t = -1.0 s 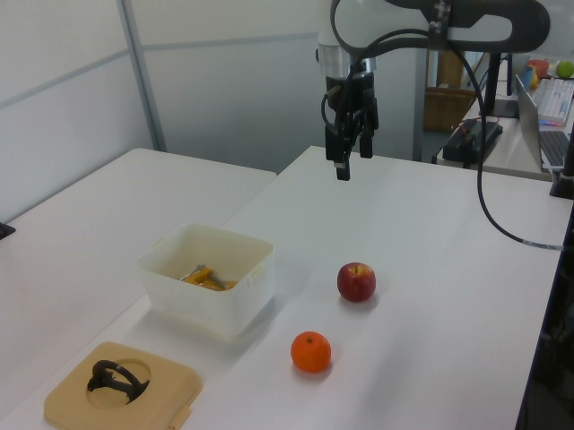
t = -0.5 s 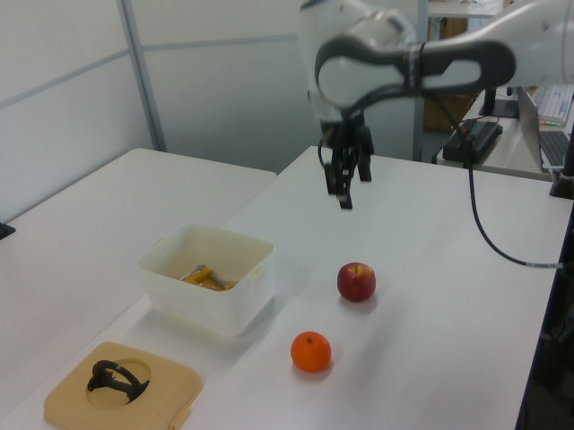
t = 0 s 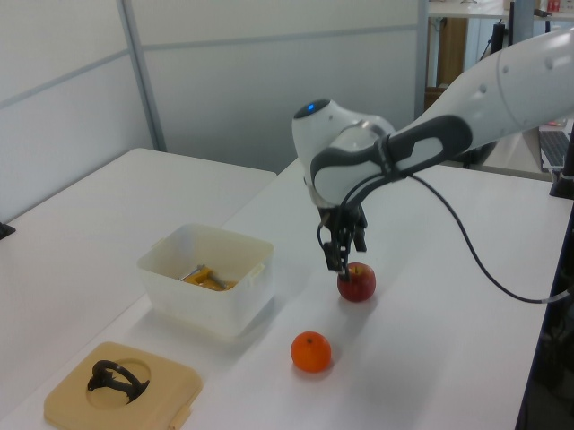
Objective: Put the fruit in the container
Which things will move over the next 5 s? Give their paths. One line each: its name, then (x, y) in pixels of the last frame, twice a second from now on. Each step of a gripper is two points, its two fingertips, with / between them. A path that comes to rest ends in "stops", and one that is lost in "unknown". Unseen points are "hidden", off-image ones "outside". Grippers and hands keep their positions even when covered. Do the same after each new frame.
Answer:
red apple: (356, 282) (356, 279) (343, 273) (315, 271) (304, 272) (299, 270) (297, 271) (300, 258) (279, 209) (232, 281) (223, 300)
gripper: (361, 252)/(346, 279) (368, 268)/(355, 291) (370, 276)/(366, 287) (363, 247)/(354, 267) (331, 243)/(318, 270) (319, 255)/(303, 280) (308, 258)/(292, 282) (310, 246)/(296, 268) (293, 200)/(270, 218) (250, 229)/(216, 242) (284, 266)/(265, 294)

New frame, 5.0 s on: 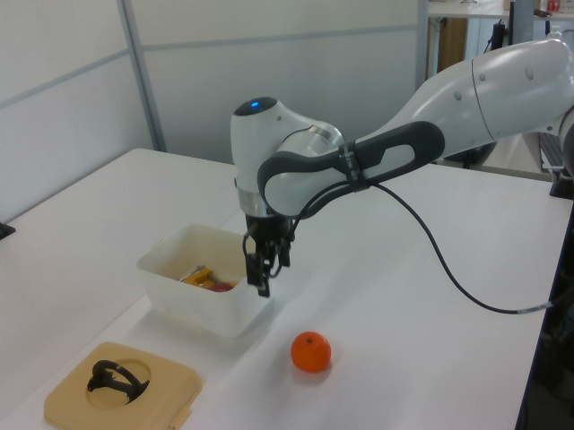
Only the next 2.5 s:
orange: (311, 352) (311, 352) (311, 346) (274, 269) (231, 232) (246, 278)
gripper: (284, 266)/(265, 294) (306, 321)/(298, 356) (315, 336)/(311, 366) (279, 263)/(269, 290) (244, 223)/(219, 243) (271, 228)/(243, 252)

